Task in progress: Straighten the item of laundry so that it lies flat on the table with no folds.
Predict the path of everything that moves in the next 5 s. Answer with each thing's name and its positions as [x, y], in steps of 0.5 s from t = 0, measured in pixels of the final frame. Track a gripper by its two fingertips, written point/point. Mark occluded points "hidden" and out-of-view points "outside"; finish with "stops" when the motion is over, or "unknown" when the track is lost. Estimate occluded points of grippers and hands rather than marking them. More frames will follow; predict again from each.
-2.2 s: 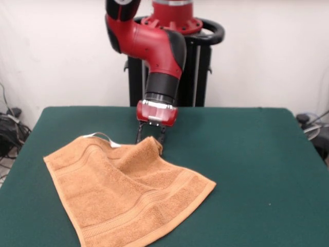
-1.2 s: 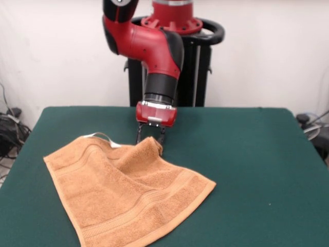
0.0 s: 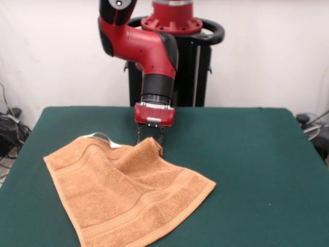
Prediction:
gripper: [157, 149]/[142, 148] [154, 150]/[154, 150] [154, 150]/[154, 150] [151, 148]/[151, 148] [139, 141]/[139, 141] [116, 114]/[116, 114] [113, 110]/[113, 110] [130, 121]/[130, 121] [136, 116]/[136, 116] [141, 121]/[141, 121] [144, 131]/[144, 131]

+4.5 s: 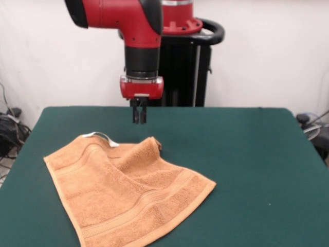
gripper: [141, 122]/[141, 122] [144, 131]/[144, 131] [142, 132]/[142, 132] [131, 131]/[131, 131] [129, 138]/[129, 138] [135, 149]/[135, 149] [138, 158]/[138, 158] [137, 160]/[137, 160] stops

